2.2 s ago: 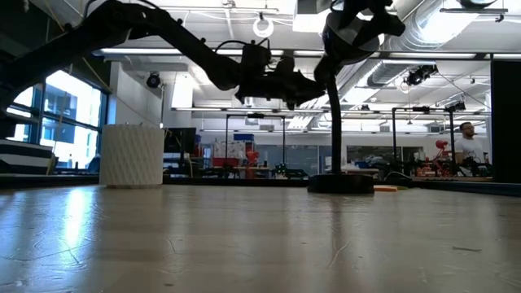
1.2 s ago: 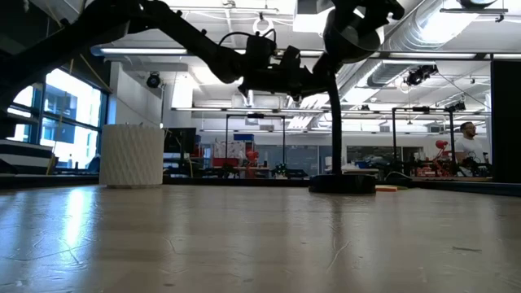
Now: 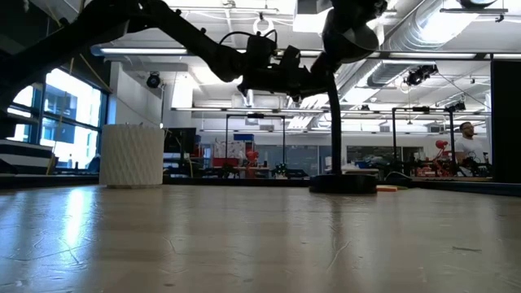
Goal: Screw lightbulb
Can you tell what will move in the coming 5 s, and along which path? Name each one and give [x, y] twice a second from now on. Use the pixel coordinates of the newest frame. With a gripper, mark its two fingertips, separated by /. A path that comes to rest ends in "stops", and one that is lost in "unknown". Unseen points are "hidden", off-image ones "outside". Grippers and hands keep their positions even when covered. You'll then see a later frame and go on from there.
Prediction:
black gooseneck desk lamp: [342, 98] [344, 98] [348, 95] [348, 96] [352, 95] [355, 94] [347, 100] stops
white lightbulb: [352, 36] [352, 35] [348, 33] [353, 33] [361, 33] [368, 32] [352, 40] [350, 40] [352, 39] stops
robot's left gripper: [332, 86]/[333, 82] [332, 86]/[334, 83] [334, 89]/[336, 85] [336, 89]/[337, 86] [337, 88]/[338, 84] [334, 75]/[334, 71] [326, 92]/[326, 89] [309, 86]/[308, 82] [306, 85]/[306, 82] [309, 81]/[309, 78] [314, 79]/[314, 75]
robot's right gripper: [328, 42]/[340, 39] [328, 42]/[342, 41] [325, 30]/[345, 37] [331, 24]/[351, 30] [351, 24]/[361, 19] [369, 33]/[355, 15] [376, 38]/[363, 21] [370, 36]/[358, 20] [359, 36]/[353, 21] [358, 36]/[352, 21] [356, 42]/[348, 27]

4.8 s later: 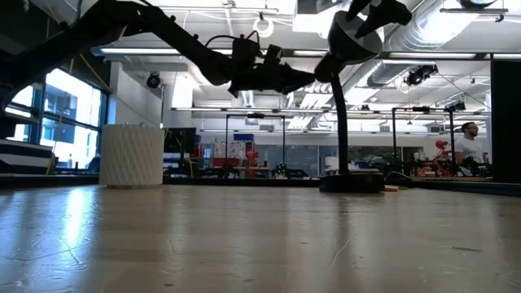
black gooseneck desk lamp: [348, 99] [349, 99] [350, 99] [351, 99] [352, 99] [353, 99] [354, 99] [353, 99] [357, 97] [361, 96] [364, 95]
white lightbulb: [356, 38] [357, 39] [357, 39] [358, 39] [359, 39] [360, 39] [361, 39] [360, 39] [361, 37] [362, 35] [366, 34]
robot's left gripper: [314, 80]/[313, 76] [318, 76]/[317, 73] [319, 75]/[319, 72] [320, 75]/[319, 71] [319, 76]/[319, 72] [320, 77]/[319, 73] [320, 76]/[319, 72] stops
robot's right gripper: [355, 38]/[347, 22] [355, 47]/[346, 33] [345, 47]/[348, 38] [335, 42]/[353, 45] [335, 35]/[351, 41] [342, 23]/[357, 29] [366, 42]/[359, 31] [358, 53]/[344, 38] [340, 42]/[351, 37] [337, 29]/[353, 29] [347, 19]/[358, 18]

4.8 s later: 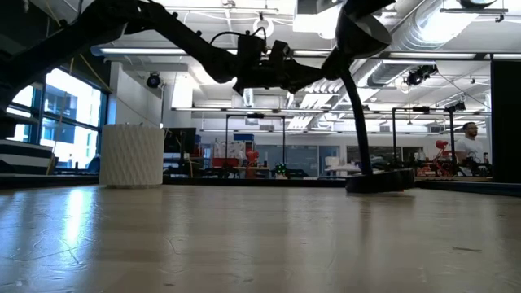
white lightbulb: [363, 33] [370, 35] [375, 36] [374, 37] [373, 37] [366, 38] [363, 38] [372, 36] [371, 36] stops
robot's right gripper: [342, 16]/[355, 18] [356, 22]/[359, 16] [380, 38]/[367, 23] [387, 39]/[375, 24] [380, 48]/[364, 34] [370, 50]/[358, 36] [355, 46]/[362, 41] [371, 51]/[373, 46] [382, 47]/[380, 35] [384, 44]/[373, 29] [376, 47]/[363, 32]

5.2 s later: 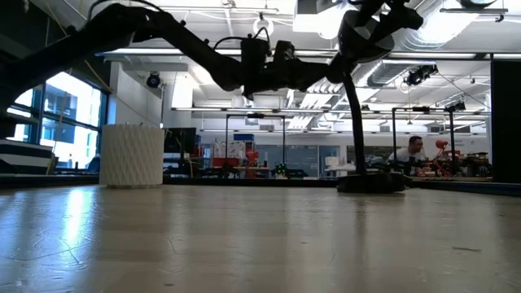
black gooseneck desk lamp: [361, 98] [358, 99] [357, 98] [354, 100] stops
white lightbulb: [366, 37] [364, 38] [368, 37] [363, 41] [358, 45] stops
robot's left gripper: [330, 71]/[327, 67] [336, 88]/[331, 79] [338, 78]/[331, 68] [340, 67]/[331, 59] stops
robot's right gripper: [367, 45]/[357, 30] [367, 46]/[357, 31] [361, 47]/[355, 34] [350, 46]/[358, 39] [347, 39]/[362, 38] [359, 43]/[352, 28] [356, 56]/[344, 40] [346, 54]/[352, 42] [339, 43]/[354, 38] [360, 50]/[349, 34] [354, 60]/[346, 45]

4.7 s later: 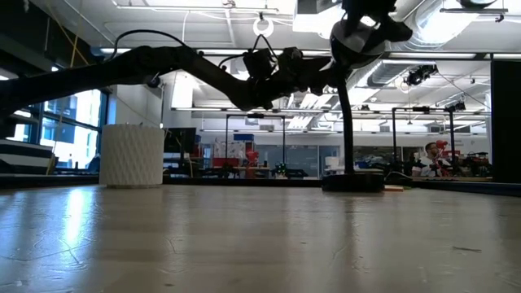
robot's right gripper: [361, 55]/[346, 39] [346, 57]/[347, 43] [336, 48]/[350, 42] [355, 49]/[345, 32] [357, 65]/[346, 50] [338, 60]/[348, 51] [334, 52]/[351, 50] [338, 53]/[352, 50] [341, 56]/[352, 51] [342, 50]/[352, 44] [343, 50]/[349, 43]

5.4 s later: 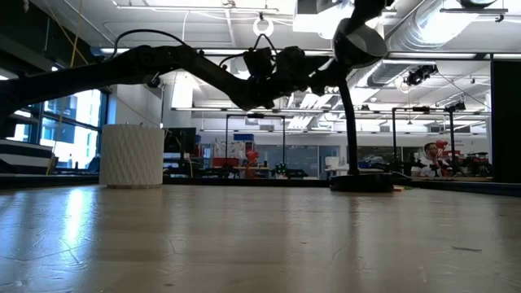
robot's left gripper: [340, 66]/[329, 57] [329, 72]/[316, 61] [325, 77]/[313, 65] [331, 76]/[318, 62] [348, 67]/[337, 54] [372, 107]/[370, 100] [359, 142]/[359, 138] [348, 159]/[349, 157] [323, 159]/[325, 158] [304, 140]/[306, 141] [279, 127]/[281, 127]
robot's right gripper: [344, 35]/[350, 29] [367, 23]/[374, 20] [404, 75]/[410, 72] [400, 94]/[413, 97] [398, 93]/[410, 95] [397, 90]/[409, 93] [394, 86]/[407, 89] [392, 83]/[406, 87] [391, 82]/[405, 87] [390, 80]/[404, 86] [387, 75]/[401, 82]

